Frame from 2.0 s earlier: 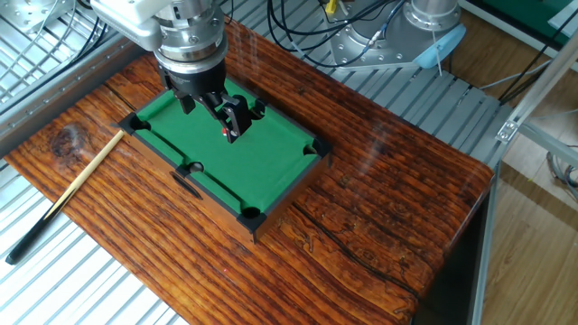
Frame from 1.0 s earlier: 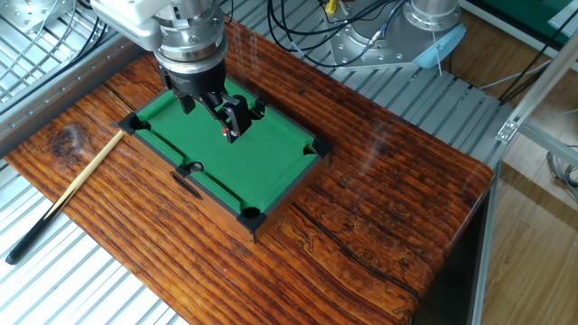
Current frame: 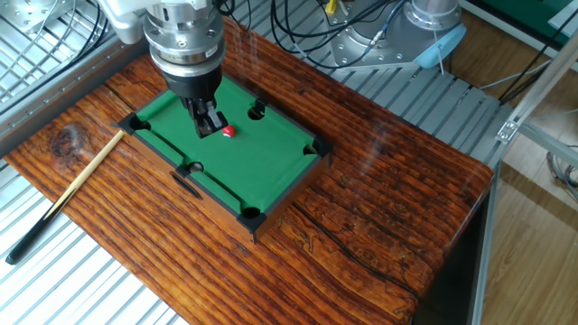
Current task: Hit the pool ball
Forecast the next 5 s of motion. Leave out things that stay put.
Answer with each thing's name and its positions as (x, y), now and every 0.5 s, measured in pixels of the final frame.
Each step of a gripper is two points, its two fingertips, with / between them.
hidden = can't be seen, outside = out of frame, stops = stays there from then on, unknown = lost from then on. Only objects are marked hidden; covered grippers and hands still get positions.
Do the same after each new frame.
gripper: (204, 131)/(204, 131) (203, 132)/(203, 132) (204, 133)/(203, 133) (206, 134)/(205, 134) (204, 133)/(204, 133) (179, 141)/(179, 140) (134, 157)/(134, 156) (119, 159)/(119, 159) (121, 160)/(121, 160) (92, 167)/(91, 165) (77, 183)/(70, 176)

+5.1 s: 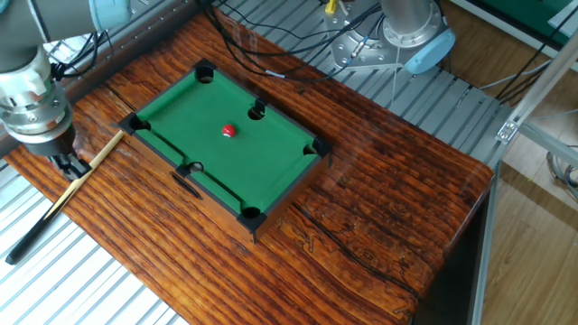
gripper: (79, 183)/(70, 176) (81, 182)/(69, 170) (60, 192)/(44, 178) (52, 207)/(37, 195) (56, 215)/(39, 204) (57, 220)/(41, 210) (61, 220)/(45, 211) (61, 219)/(47, 212) (58, 218)/(49, 213) (55, 216)/(52, 214) (54, 215)/(54, 215)

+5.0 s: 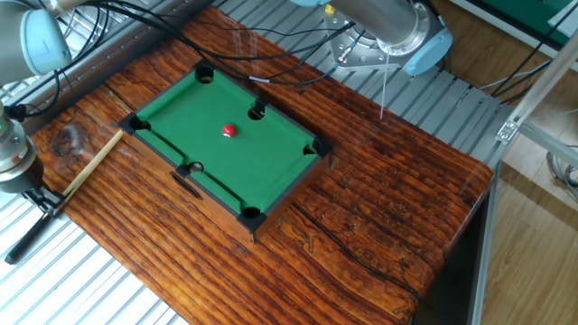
wooden pool cue with black handle: (64, 197) (59, 191) (55, 170) (61, 155) (60, 148) (66, 147) (83, 155) (105, 167) (113, 172) (125, 186) (133, 201)
gripper: (54, 215)/(54, 215) (47, 211)/(47, 210) (41, 192)/(41, 192) (49, 173)/(48, 173) (44, 167)/(44, 166) (49, 166)/(49, 165) (63, 177)/(63, 176) (88, 185)/(87, 185) (93, 189)/(93, 189) (106, 203)/(105, 203) (117, 221)/(116, 220)

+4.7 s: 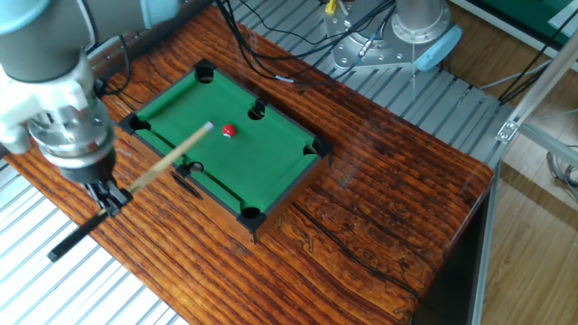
wooden pool cue with black handle: (131, 191) (135, 208) (129, 213) (129, 213) (134, 210) (134, 207) stops
gripper: (112, 210)/(111, 209) (114, 227)/(114, 226) (106, 233)/(106, 233) (110, 231)/(109, 231) (115, 228)/(115, 228) (114, 225)/(114, 225) (113, 224)/(113, 223) stops

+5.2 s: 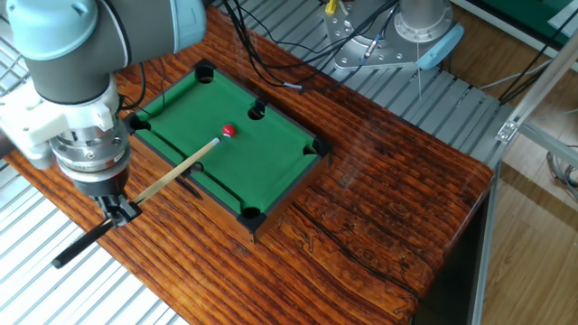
wooden pool cue with black handle: (136, 202) (155, 181) (133, 188) (125, 188) (124, 178) (124, 169) (127, 169) (130, 168) (134, 168) (146, 183) (154, 187)
red pool ball: (228, 131) (233, 124) (232, 123) (232, 123) (232, 123) (232, 123) (235, 121) (239, 120) stops
gripper: (116, 220)/(116, 219) (141, 199)/(140, 198) (113, 206)/(112, 206) (100, 205)/(100, 205) (96, 191)/(96, 191) (99, 182)/(98, 182) (110, 179)/(110, 179) (127, 174)/(127, 173) (112, 181)/(112, 181) (125, 199)/(124, 199) (135, 205)/(134, 204)

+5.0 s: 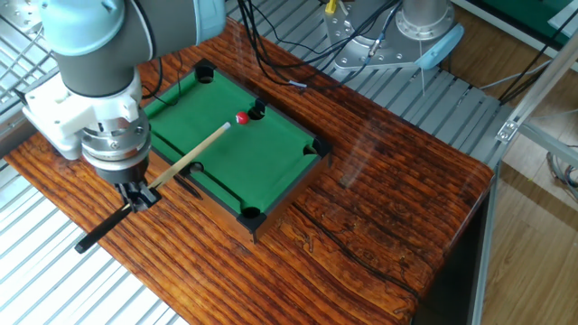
wooden pool cue with black handle: (154, 187) (149, 185) (144, 186) (145, 183) (145, 180) (150, 177) (163, 168) (152, 172) (145, 177) (148, 177) (152, 177)
gripper: (135, 205)/(135, 205) (132, 204)/(131, 203) (124, 202)/(124, 201) (126, 198)/(126, 198) (126, 195)/(126, 194) (130, 193)/(129, 192) (148, 182)/(148, 182) (132, 188)/(131, 188) (126, 193)/(126, 192) (123, 197)/(122, 196) (120, 202)/(120, 201)

